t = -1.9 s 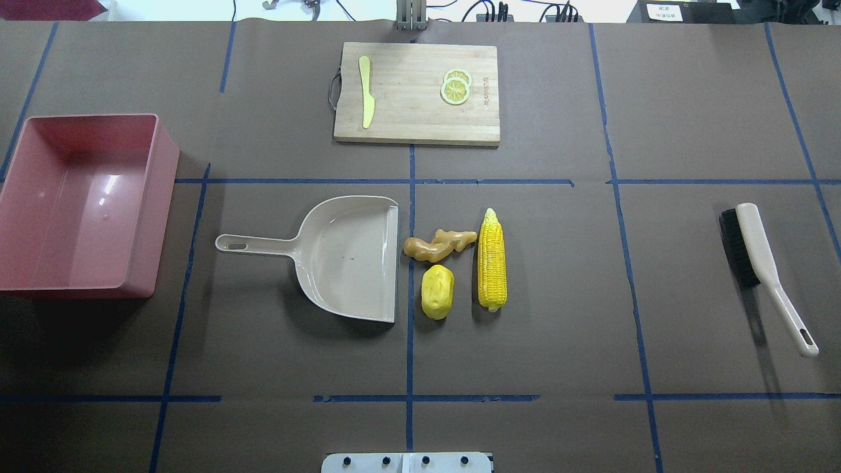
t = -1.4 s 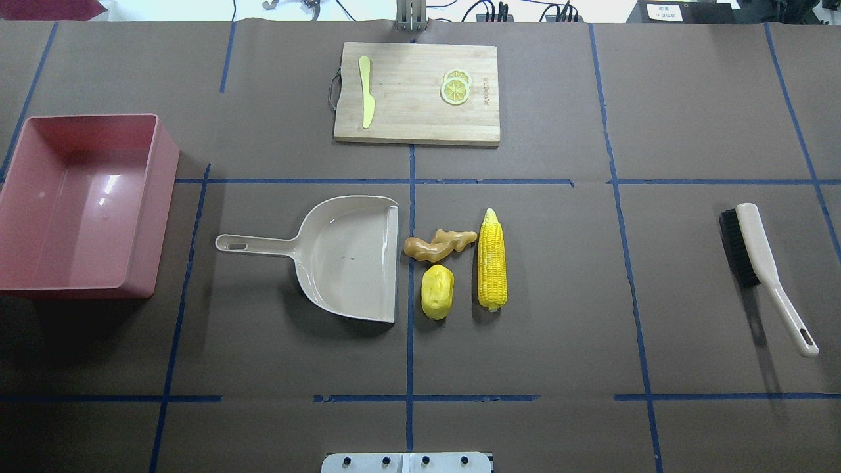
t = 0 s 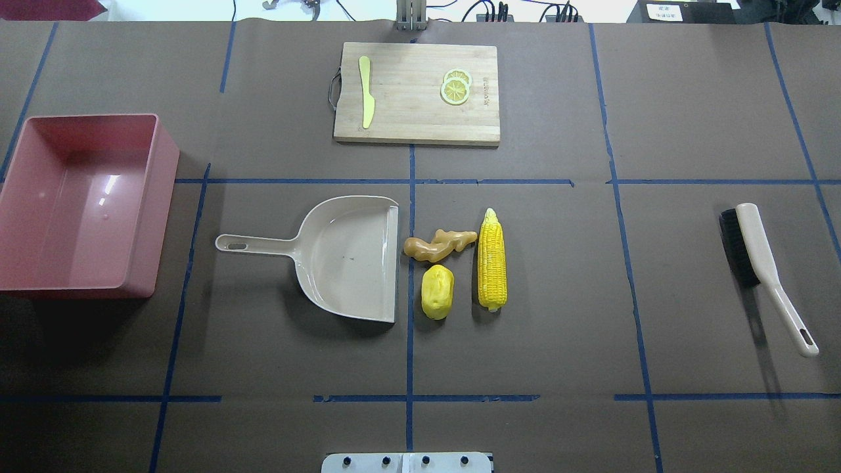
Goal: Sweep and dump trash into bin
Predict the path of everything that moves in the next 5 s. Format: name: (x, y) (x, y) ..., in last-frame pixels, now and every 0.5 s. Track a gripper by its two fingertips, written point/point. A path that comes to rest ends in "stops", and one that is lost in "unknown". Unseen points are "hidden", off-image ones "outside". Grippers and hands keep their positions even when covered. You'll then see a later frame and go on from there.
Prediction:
robot's left gripper: outside outside outside outside/(15, 147) (41, 82)/(71, 126) (138, 108)/(157, 156) (212, 159)/(214, 210) (240, 190)/(237, 241) (249, 200)/(245, 253) stops
robot's right gripper: outside outside outside outside outside outside outside (823, 198)/outside (793, 255)/outside (755, 292)/(806, 299) (751, 300)/(801, 307)

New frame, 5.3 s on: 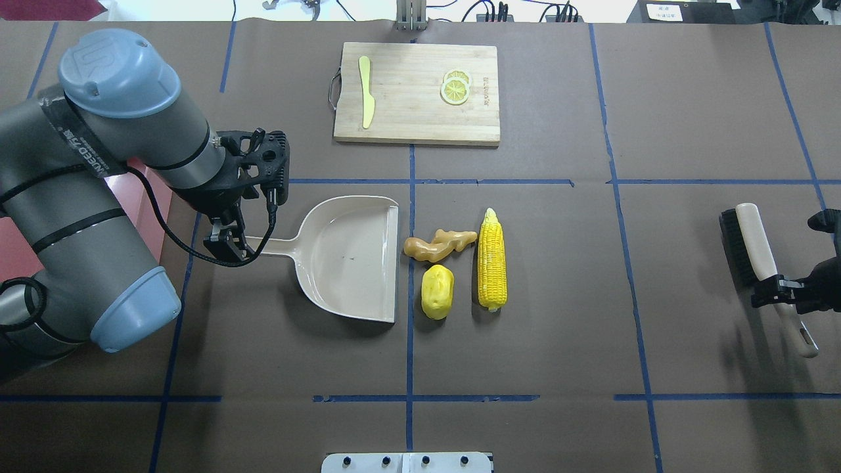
white brush with black bristles: (761, 267) (770, 268) (767, 266) (758, 260) (745, 248) (732, 237) (725, 228) stops
robot's left gripper: (253, 202)/(249, 255) (254, 201)/(250, 254) (253, 201)/(249, 255) (248, 206)/(243, 257) (255, 207)/(249, 255) (258, 216)/(252, 262) (264, 227)/(258, 273) (270, 230)/(264, 270) (267, 239)/(264, 264) (258, 233)/(257, 249) (249, 237)/(247, 254)
robot's right gripper: (754, 303)/(795, 308) (763, 308)/(778, 310) (761, 304)/(776, 305) (751, 302)/(766, 304) (729, 286)/(745, 288) (716, 274)/(732, 276) (715, 270)/(732, 272) stops

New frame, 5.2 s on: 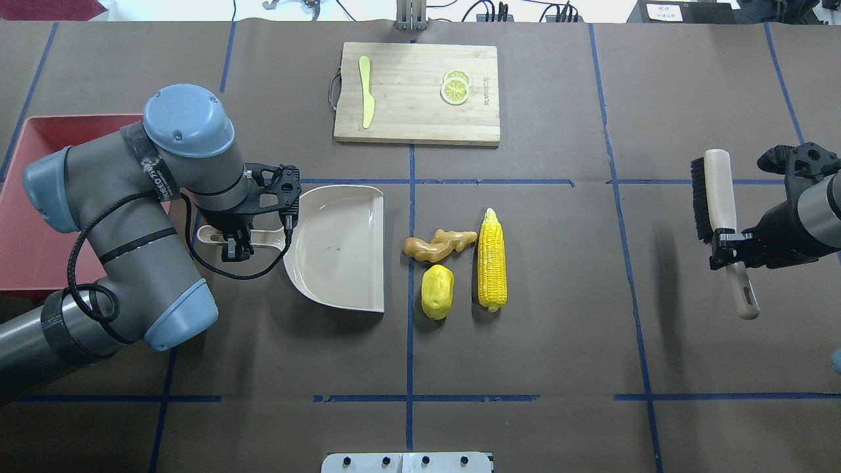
beige dustpan: (321, 246) (324, 249) (327, 252) (331, 255) (335, 256) (339, 257) (342, 257) (346, 256) (349, 254) stops
white brush with black bristles: (721, 222) (695, 222) (668, 222) (635, 228) (592, 261) (563, 296) (543, 303) (529, 306) (497, 305) (467, 302) (437, 301)
yellow corn cob: (491, 261) (491, 261) (491, 261) (491, 261) (491, 261) (491, 261) (491, 261) (491, 261) (470, 259) (445, 254) (416, 252)
yellow lemon-like toy: (438, 292) (438, 292) (438, 292) (438, 292) (438, 292) (438, 292) (438, 292) (437, 292) (434, 292) (414, 292) (390, 288)
brown ginger root: (439, 244) (439, 244) (439, 244) (439, 244) (439, 244) (439, 244) (439, 244) (439, 244) (432, 243) (419, 236) (384, 224)
robot's left gripper: (250, 239)/(248, 255) (255, 244)/(253, 260) (256, 244)/(254, 261) (260, 245)/(258, 262) (263, 245)/(262, 262) (269, 246)/(267, 262) (273, 246)/(271, 263) (275, 244)/(274, 261) (275, 242)/(273, 259) (280, 243)/(278, 259) (283, 242)/(281, 258)
robot's right gripper: (711, 265)/(727, 267) (699, 259)/(715, 261) (679, 256)/(695, 258) (627, 270)/(643, 271) (587, 304)/(604, 304) (561, 338)/(577, 338) (542, 346)/(558, 346) (527, 351)/(543, 351) (495, 352)/(511, 352) (464, 344)/(479, 344) (433, 342)/(448, 342)

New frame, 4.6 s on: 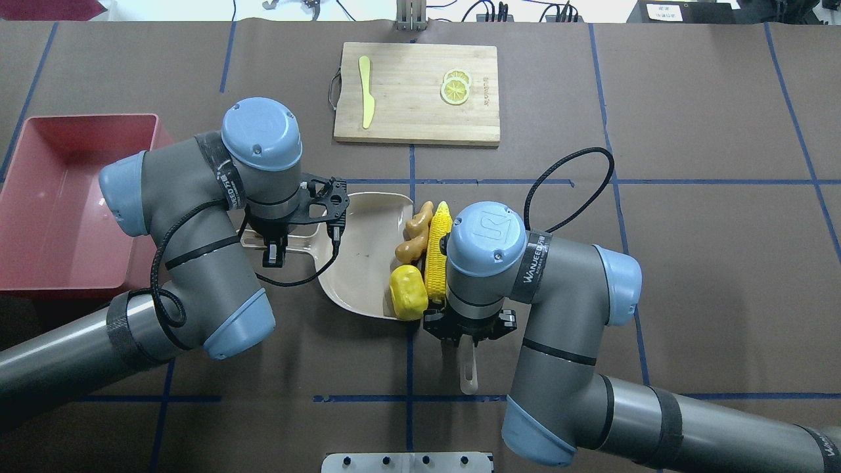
beige dustpan: (352, 254) (356, 254) (358, 254) (360, 254) (363, 252) (366, 251) (370, 250) (377, 247) (386, 241) (356, 210) (323, 176)
white brush with black bristles: (461, 301) (432, 301) (414, 298) (399, 294) (397, 285) (409, 273) (427, 262) (448, 249) (486, 242) (522, 234) (557, 226)
yellow corn cob: (440, 254) (411, 251) (395, 251) (383, 250) (381, 247) (385, 242) (391, 238) (397, 236) (403, 230) (373, 199) (340, 164)
yellow lemon-like toy: (409, 292) (385, 287) (368, 280) (354, 273) (354, 268) (359, 267) (363, 267) (371, 265) (377, 261) (346, 232) (312, 201)
brown ginger root: (415, 234) (376, 222) (373, 221) (373, 222) (374, 221) (378, 220) (381, 220) (387, 218) (391, 212) (359, 181) (323, 147)
robot's left gripper: (280, 243)/(279, 259) (283, 241)/(282, 258) (286, 240)/(285, 257) (287, 243)/(286, 260) (293, 243)/(291, 260) (296, 241)/(295, 257) (300, 244)/(299, 260) (306, 245)/(306, 261) (311, 243)/(311, 259) (300, 220)/(301, 235) (243, 184)/(245, 201)
robot's right gripper: (458, 343)/(473, 343) (428, 342)/(444, 342) (413, 340)/(428, 340) (395, 335)/(411, 336) (393, 326)/(409, 326) (407, 315)/(423, 316) (424, 307)/(439, 307) (440, 291)/(456, 292) (474, 281)/(491, 283) (529, 268)/(546, 270) (558, 264)/(576, 265)

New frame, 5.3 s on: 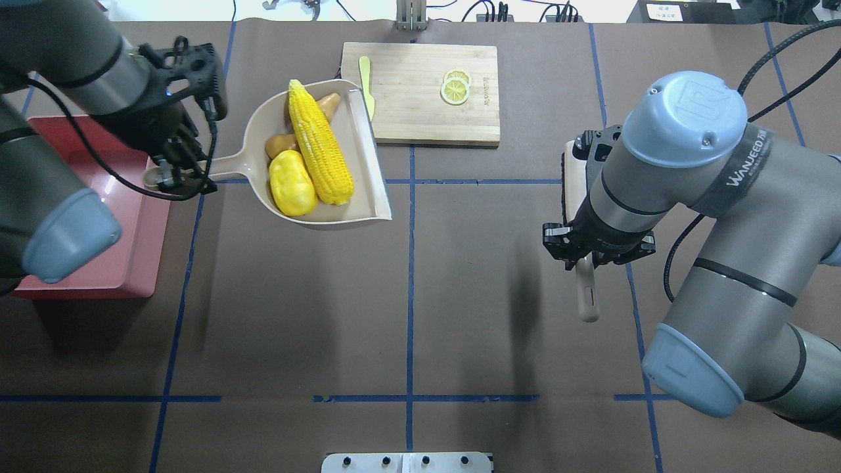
beige dustpan: (304, 156) (227, 146) (128, 117) (70, 109) (24, 106) hidden hidden hidden hidden hidden hidden
white brush with black bristles: (578, 221) (605, 216) (642, 212) (673, 215) (703, 220) (717, 222) (717, 223) (723, 228) (732, 237) (738, 243) (742, 247)
yellow corn cob: (321, 145) (247, 133) (149, 106) hidden hidden hidden hidden hidden hidden (130, 242) (129, 243)
yellow lemon-like toy: (292, 183) (216, 175) (115, 147) hidden hidden hidden hidden hidden hidden (113, 202) (122, 194)
brown ginger root: (302, 127) (232, 114) (140, 86) hidden hidden hidden hidden hidden hidden (57, 224) (56, 227)
robot's left gripper: (209, 174)/(211, 192) (134, 170)/(134, 188) (31, 151)/(29, 169) outside outside outside outside outside outside outside outside
robot's right gripper: (569, 266)/(587, 267) (598, 264)/(616, 264) (631, 256)/(649, 256) (690, 270)/(709, 270) (709, 271)/(727, 271) (713, 271)/(731, 271) (713, 271)/(732, 271) (715, 273)/(734, 273) (725, 281)/(743, 281) (734, 291)/(751, 291) (737, 293)/(755, 293)

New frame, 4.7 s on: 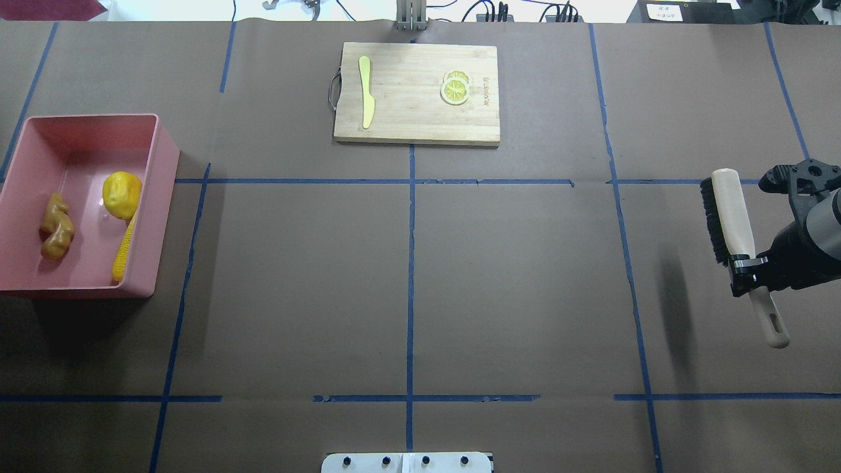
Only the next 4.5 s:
beige dustpan: hidden hidden (6, 115) (15, 93) (36, 95) (64, 100) (106, 113) (153, 131) (216, 184) (275, 225)
white brush with black bristles: (738, 244) (745, 250) (752, 258) (750, 261) (757, 278) (762, 287) (759, 288) stops
robot's left gripper: outside outside outside outside outside outside outside (46, 144)/(49, 163) (127, 184)/(127, 204) (189, 222)/(187, 240)
robot's right gripper: (734, 292)/(752, 292) (742, 296)/(760, 297) (749, 301)/(765, 301) (748, 304)/(763, 304) (757, 322)/(772, 323) (761, 333)/(776, 334) (757, 330)/(776, 331) (753, 303)/(801, 309) (774, 246)/(825, 257) (785, 219)/(834, 231)

